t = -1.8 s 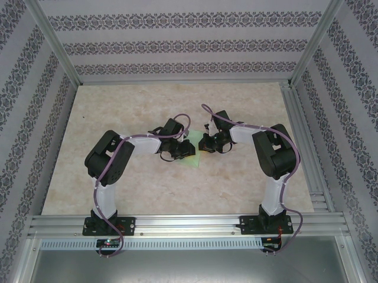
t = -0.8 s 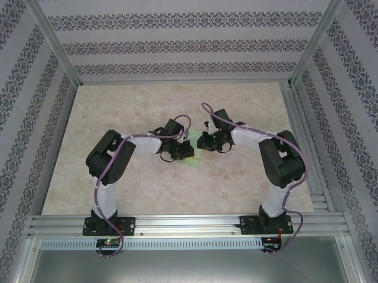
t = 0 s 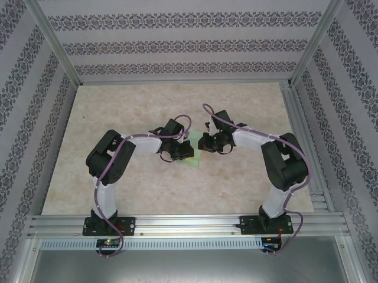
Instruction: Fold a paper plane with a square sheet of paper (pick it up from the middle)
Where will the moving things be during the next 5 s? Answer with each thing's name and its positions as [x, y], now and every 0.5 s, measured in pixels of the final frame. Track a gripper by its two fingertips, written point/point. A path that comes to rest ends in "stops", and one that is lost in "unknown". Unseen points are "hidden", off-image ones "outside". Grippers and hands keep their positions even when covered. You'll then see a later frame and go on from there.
robot's left gripper: [192, 157]/[193, 156] [192, 157]/[193, 156] [192, 157]/[193, 156] [192, 157]/[193, 156] [192, 157]/[193, 157] [192, 157]/[193, 157] [192, 157]/[193, 156] [187, 151]/[189, 150] [182, 145]/[184, 144] [183, 142]/[185, 142] [189, 153]/[190, 153]
robot's right gripper: [198, 149]/[200, 149] [195, 156]/[196, 157] [196, 164]/[196, 164] [195, 164]/[195, 164] [194, 168]/[194, 168] [195, 164]/[196, 164] [196, 166]/[197, 167] [197, 166]/[198, 166] [197, 166]/[198, 167] [197, 165]/[198, 166] [193, 157]/[195, 157]

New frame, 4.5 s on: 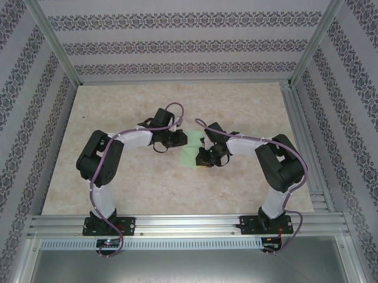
robot's left gripper: [185, 143]/[187, 143] [189, 153]/[190, 153] stops
robot's right gripper: [197, 165]/[198, 165] [193, 157]/[194, 157] [193, 159]/[195, 160] [196, 163]/[197, 163] [198, 168]/[200, 168] [196, 164]/[198, 164] [196, 161]/[198, 161] [192, 160]/[193, 161] [193, 166]/[194, 166] [190, 161]/[191, 161] [191, 165]/[192, 165]

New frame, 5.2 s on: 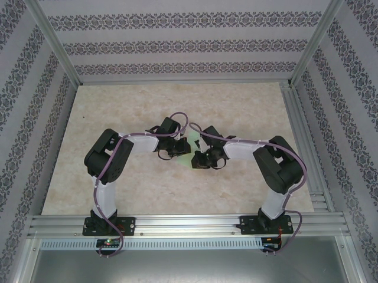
light green paper: [190, 148] [191, 149] [191, 150] [191, 150] [191, 149] [191, 149] [191, 149] [191, 149] [178, 121] [179, 127] [179, 133]
robot's left gripper: [189, 152]/[190, 152] [188, 152]/[191, 151] [184, 150]/[190, 147] [183, 152]/[189, 149] [185, 154]/[192, 151] [189, 153]/[193, 151] [190, 152]/[194, 150] [191, 150]/[191, 150] [178, 122]/[178, 122] [172, 126]/[173, 127] [180, 140]/[183, 142]
robot's right gripper: [192, 168]/[194, 168] [199, 149]/[202, 150] [195, 147]/[198, 148] [194, 150]/[196, 150] [198, 151]/[198, 151] [197, 150]/[198, 150] [198, 150]/[198, 151] [198, 142]/[204, 144] [216, 120]/[232, 125] [225, 124]/[240, 131] [233, 126]/[247, 135]

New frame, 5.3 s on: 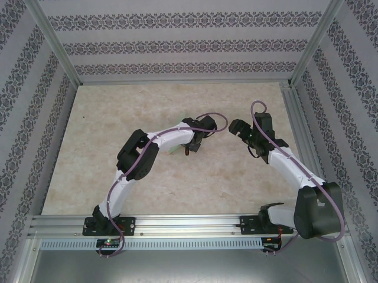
light green paper: [179, 136] [180, 136] [181, 135] [185, 136] [190, 140] stops
robot's left gripper: [182, 142]/[188, 145] [188, 128]/[199, 130] [169, 137]/[176, 135] [172, 133]/[178, 130] [183, 138]/[187, 136] [184, 142]/[188, 141] [184, 142]/[188, 141] [184, 137]/[189, 135] [182, 137]/[186, 136] stops
robot's right gripper: [233, 126]/[247, 136] [216, 128]/[230, 137] [186, 142]/[195, 148] [186, 145]/[186, 146] [199, 153]/[199, 153] [197, 153]/[201, 156] [198, 154]/[199, 155] [201, 157]/[201, 157] [199, 153]/[199, 153] [190, 147]/[190, 147] [189, 148]/[189, 149]

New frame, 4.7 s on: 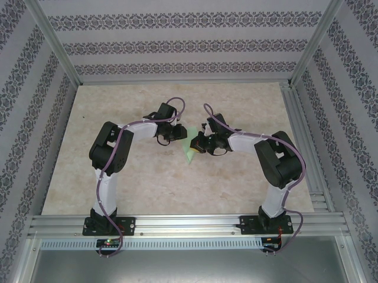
robot's left gripper: [182, 138]/[186, 137] [182, 138]/[186, 137] [182, 138]/[186, 137] [183, 137]/[186, 137] [183, 138]/[186, 137] [183, 138]/[186, 137] [183, 138]/[186, 137] [178, 136]/[184, 134] [179, 139]/[182, 138] [187, 148]/[187, 147] [186, 149]/[186, 149]

